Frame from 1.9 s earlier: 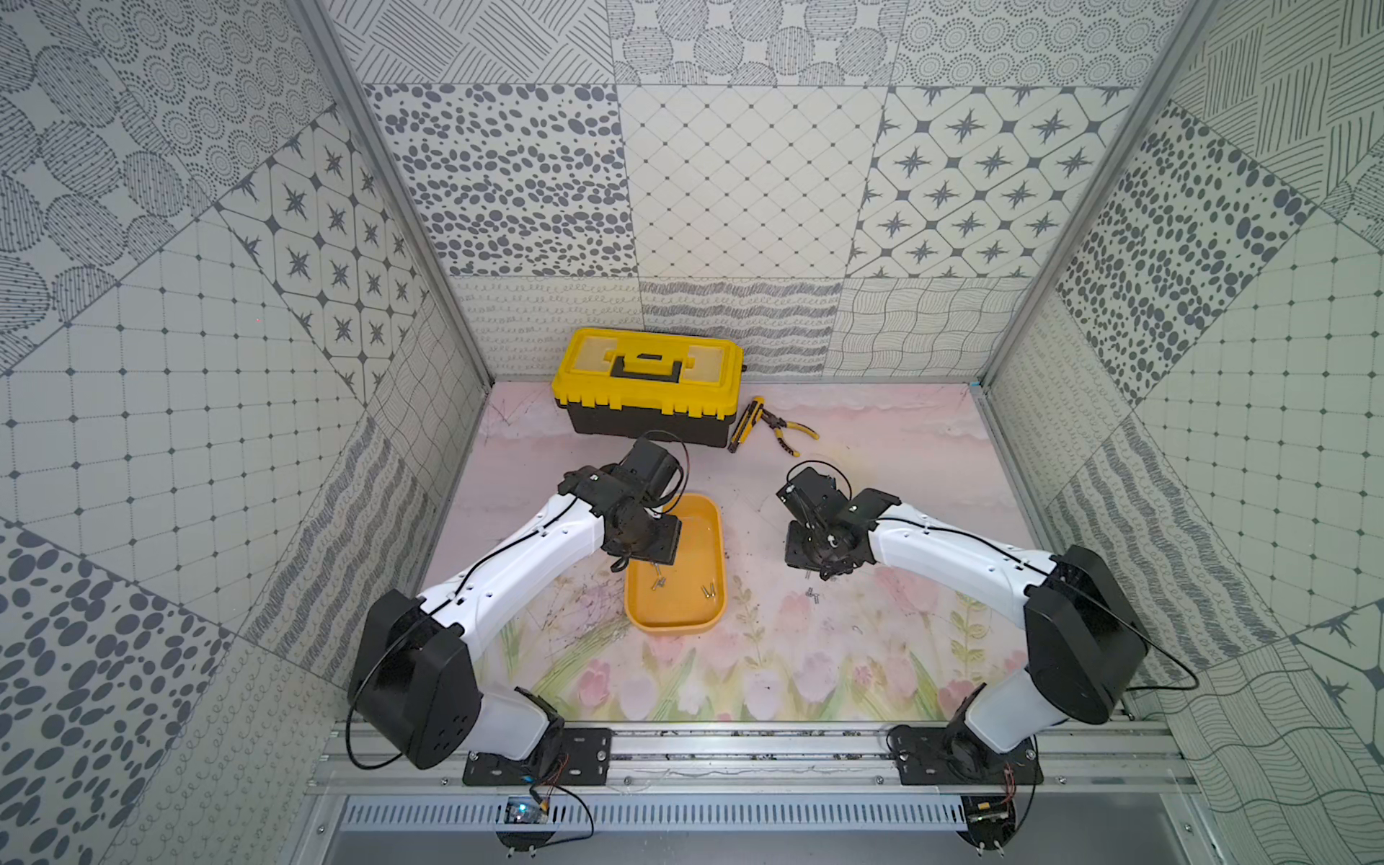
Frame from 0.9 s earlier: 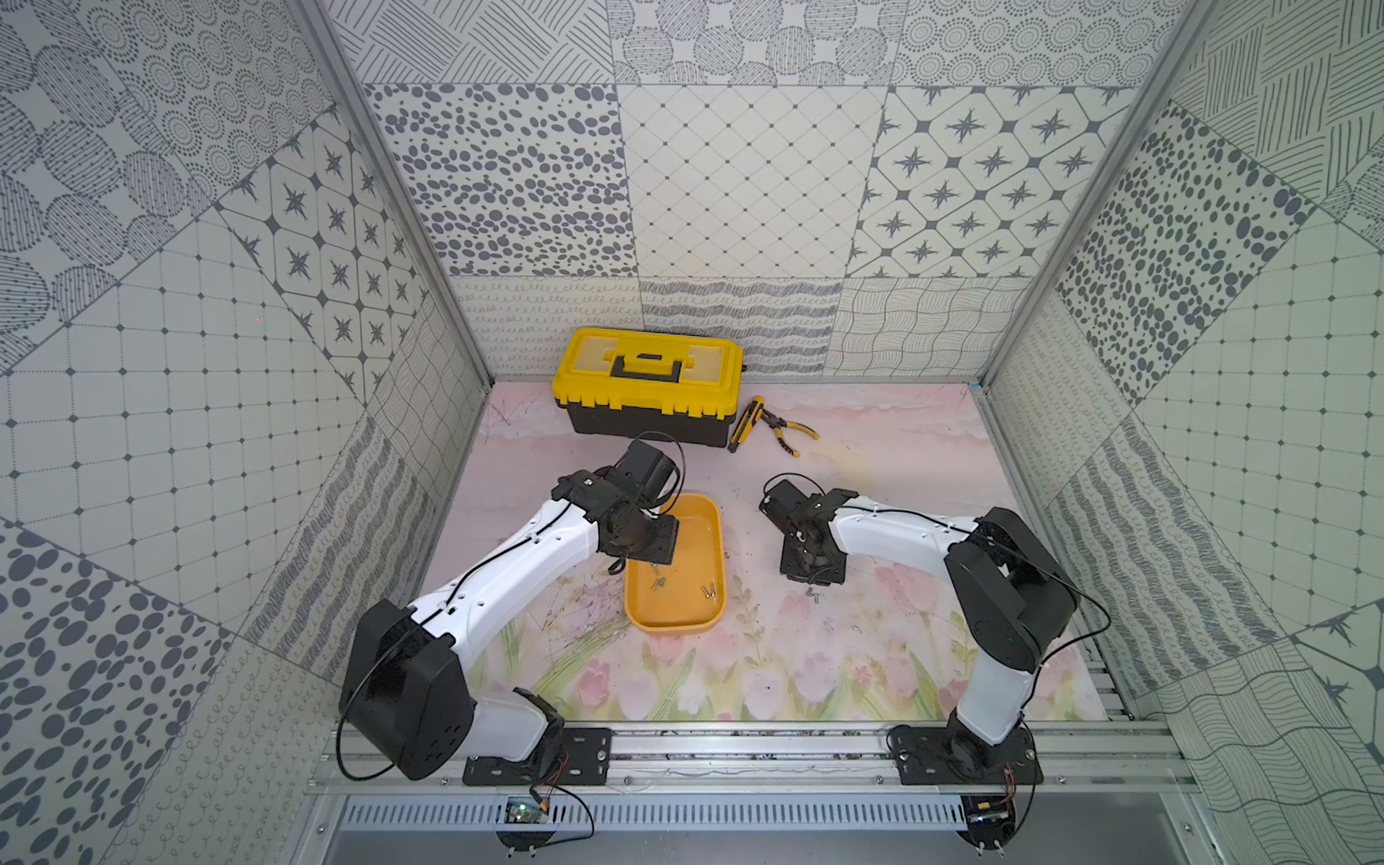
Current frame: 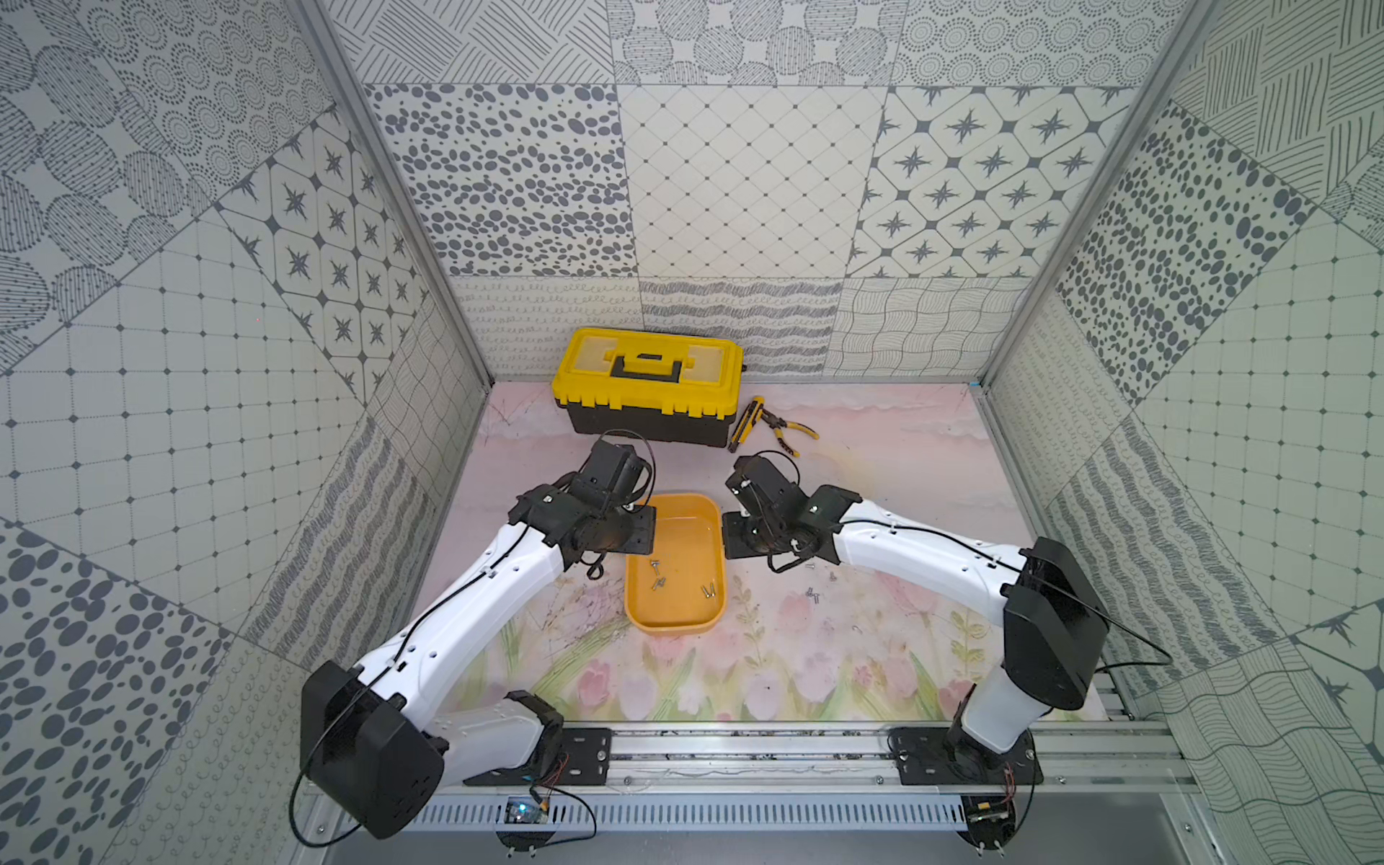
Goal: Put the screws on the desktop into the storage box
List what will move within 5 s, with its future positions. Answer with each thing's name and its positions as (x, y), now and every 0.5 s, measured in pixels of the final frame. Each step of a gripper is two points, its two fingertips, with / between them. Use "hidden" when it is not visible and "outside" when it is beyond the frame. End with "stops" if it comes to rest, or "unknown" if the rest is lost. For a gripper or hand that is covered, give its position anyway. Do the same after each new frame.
left gripper: (629, 547)/(640, 549) (657, 552)/(668, 555) (717, 565)/(728, 571) (767, 571)/(778, 577) (791, 571)/(799, 576) (786, 569)/(790, 572) (748, 564)/(752, 566) (710, 559)/(714, 561) (666, 564)/(670, 567) (644, 575)/(655, 580) (631, 575)/(642, 577)
right gripper: (740, 554)/(744, 554) (757, 559)/(764, 560) (848, 568)/(856, 572) (886, 570)/(895, 576) (887, 569)/(895, 575) (887, 569)/(895, 575) (887, 569)/(895, 575) (887, 569)/(895, 575) (887, 569)/(895, 575) (859, 571)/(867, 577) (837, 573)/(848, 575)

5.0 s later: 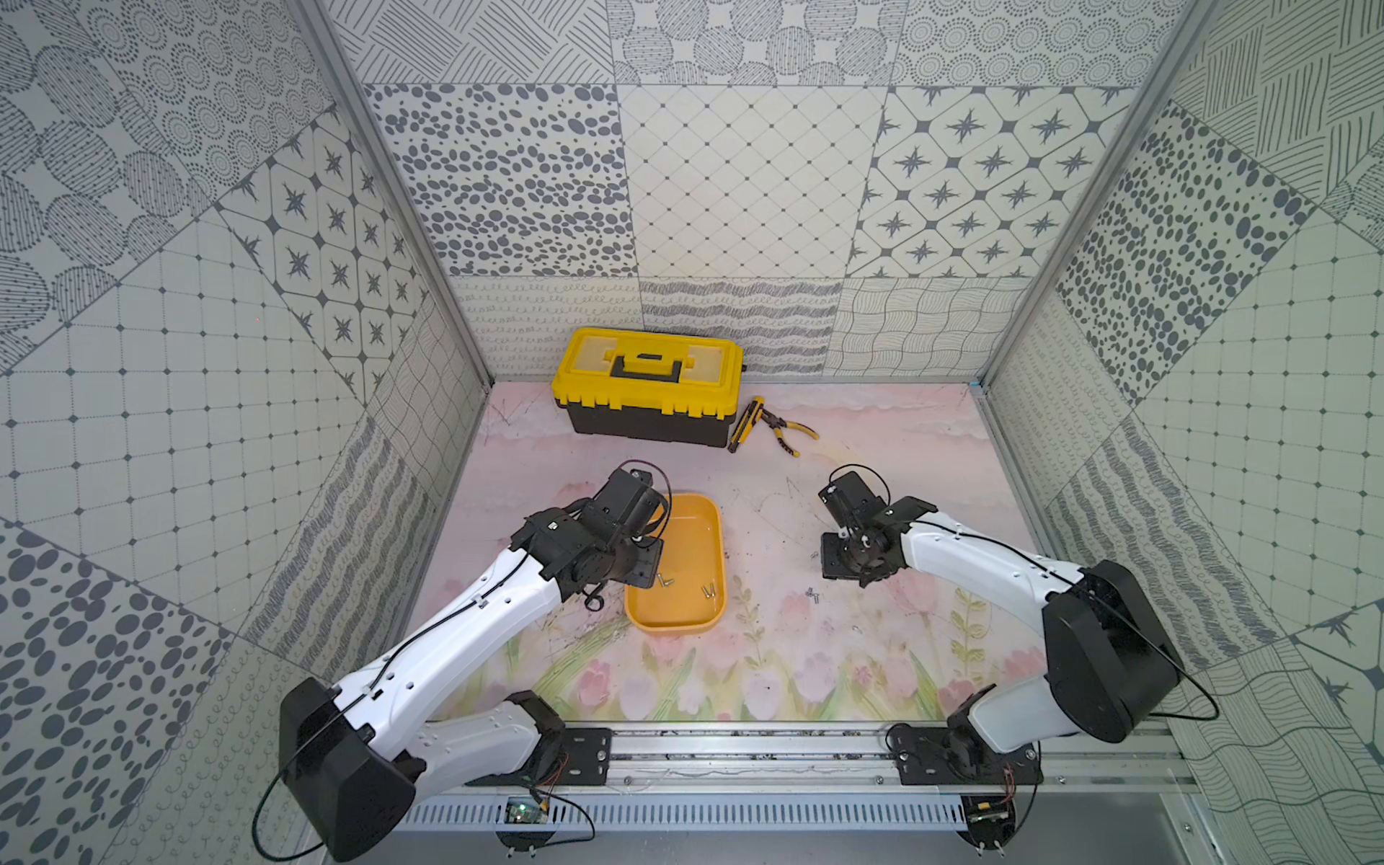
left gripper: (631, 575)/(642, 577) (629, 575)/(640, 577) (629, 575)/(640, 577) (625, 574)/(635, 576) (619, 572)/(630, 574) (649, 572)/(660, 575) (706, 576)/(717, 580) (769, 585)/(780, 591) (805, 590)/(815, 597) stops
right gripper: (837, 573)/(848, 575) (830, 576)/(840, 577) (830, 577)/(835, 577) (770, 565)/(774, 565) (719, 559)/(724, 557) (784, 567)/(792, 568) (887, 576)/(895, 583) stops

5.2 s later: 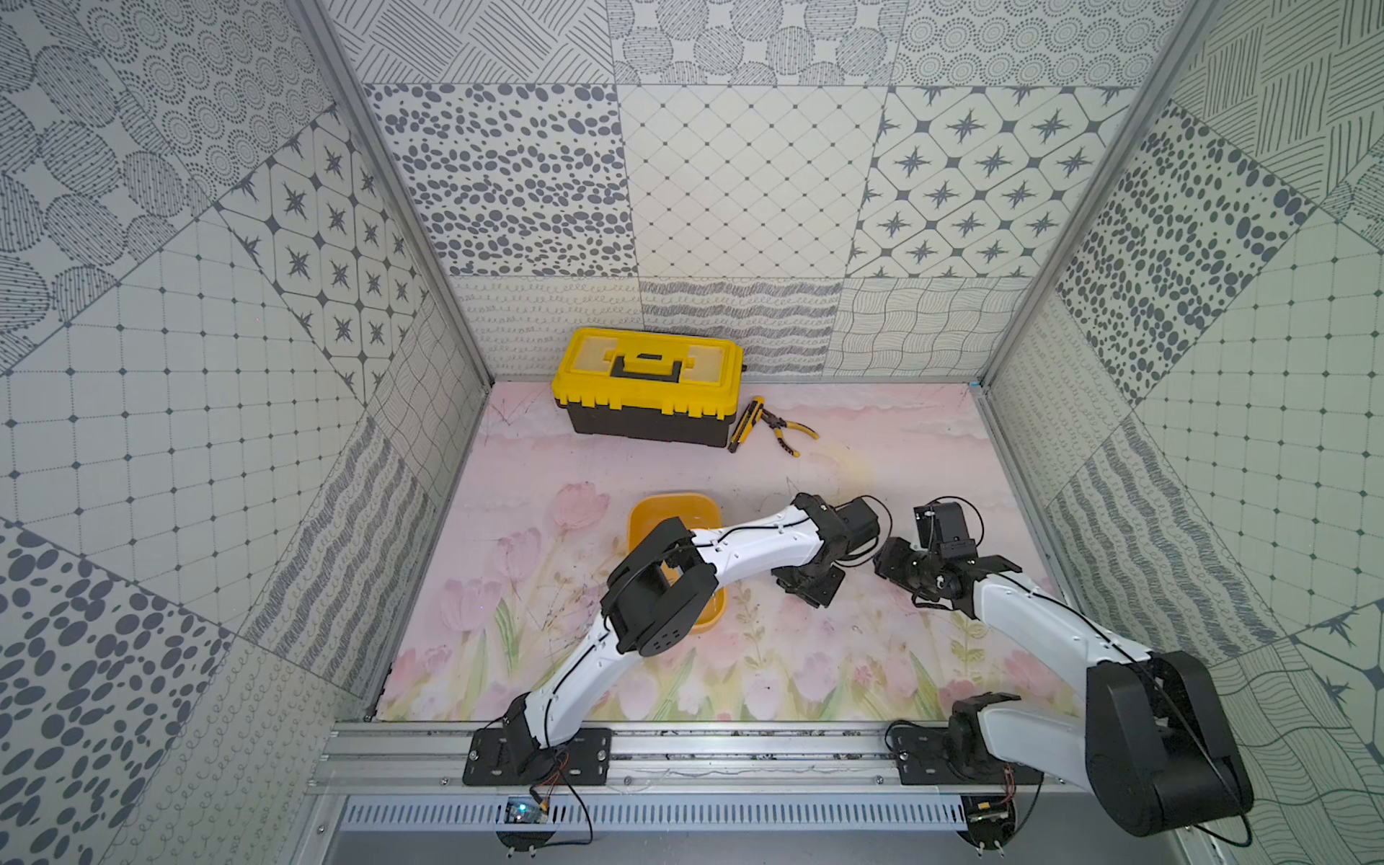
left gripper: (809, 590)/(813, 593) (809, 586)/(813, 588) (796, 577)/(800, 579) (716, 550)/(720, 552) (659, 571)/(665, 574) (641, 576)/(651, 580) (627, 584)/(638, 586) stops
right gripper: (887, 571)/(895, 577) (887, 571)/(895, 577) (887, 571)/(895, 577) (887, 571)/(895, 578) (888, 574)/(896, 580) (870, 558)/(878, 564) (847, 541)/(856, 547) (863, 535)/(872, 542) (834, 549)/(843, 557) (815, 549)/(823, 556) (815, 549)/(821, 554)

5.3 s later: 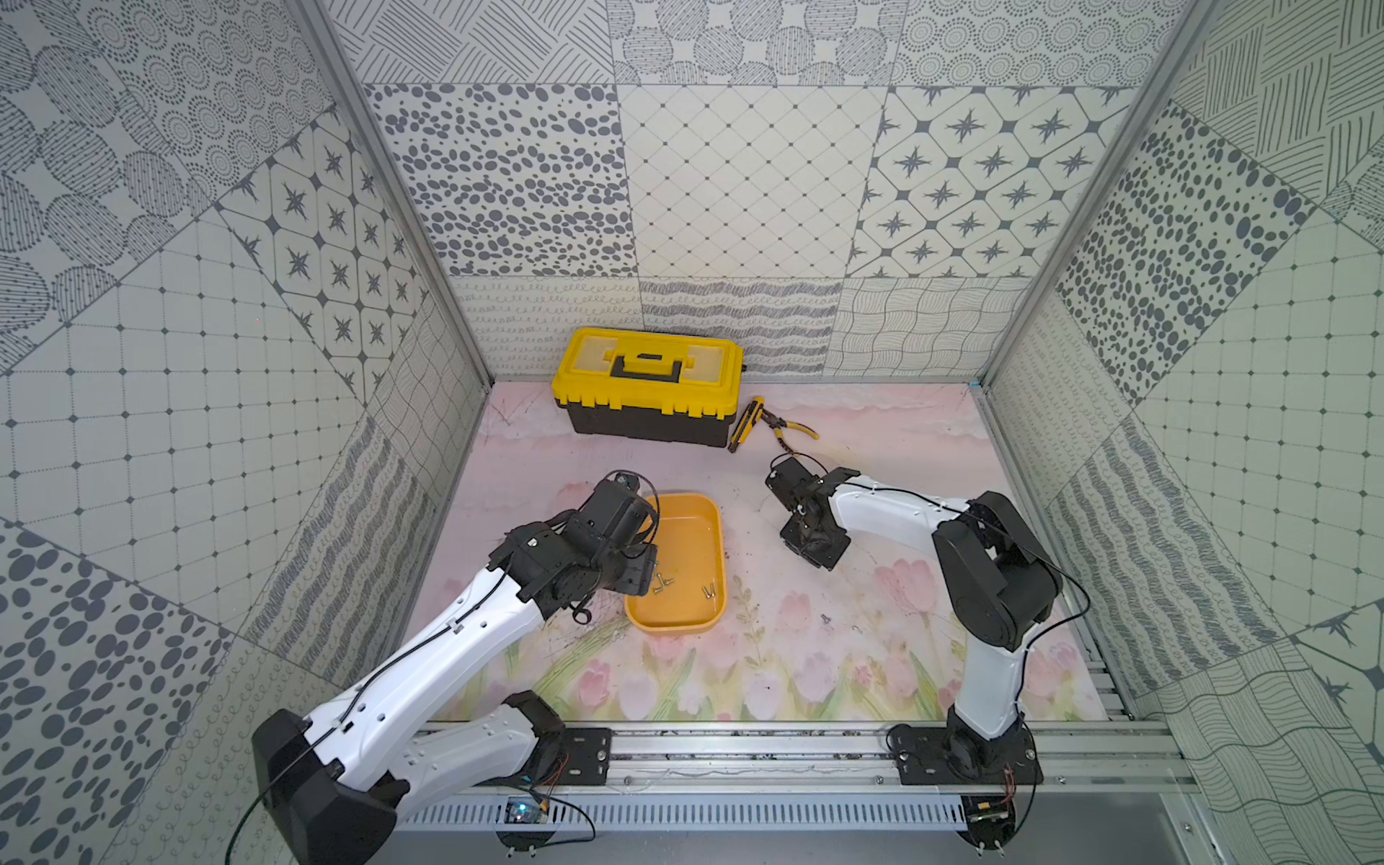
left gripper: (625, 584)/(636, 586) (625, 584)/(636, 586) (621, 582)/(631, 584) (619, 580)/(629, 582) (651, 588)/(662, 591) (766, 613)/(777, 620) (822, 621)/(833, 629) (820, 616)/(828, 623) (824, 614)/(828, 616) (821, 605)/(825, 607) (811, 579)/(815, 581)
right gripper: (815, 549)/(820, 554) (806, 544)/(810, 546) (729, 534)/(733, 534) (690, 541)/(696, 538) (845, 530)/(854, 537) (886, 554)/(895, 562) (900, 562)/(908, 571) stops

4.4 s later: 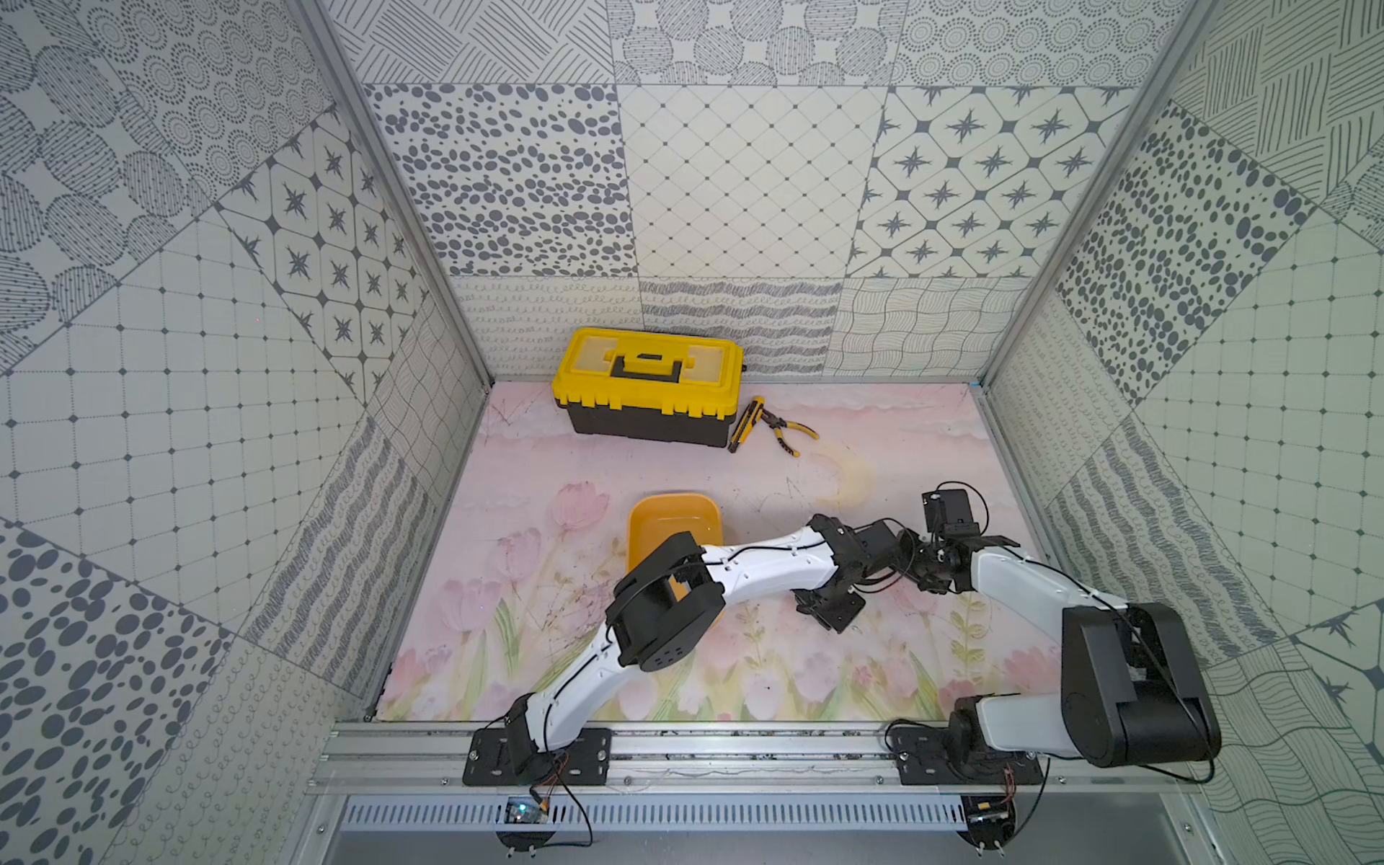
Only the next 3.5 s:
left gripper: (824, 612)/(828, 614) (814, 586)/(818, 588) (758, 563)/(762, 565) (675, 556)/(683, 558) (609, 546)/(634, 548) (547, 546)/(584, 546) (553, 527)/(594, 525) (560, 517)/(601, 515)
right gripper: (900, 562)/(908, 571) (900, 562)/(908, 571) (900, 562)/(908, 571) (896, 553)/(907, 562) (901, 528)/(923, 536) (904, 515)/(936, 523) (898, 501)/(934, 507) (895, 502)/(932, 508)

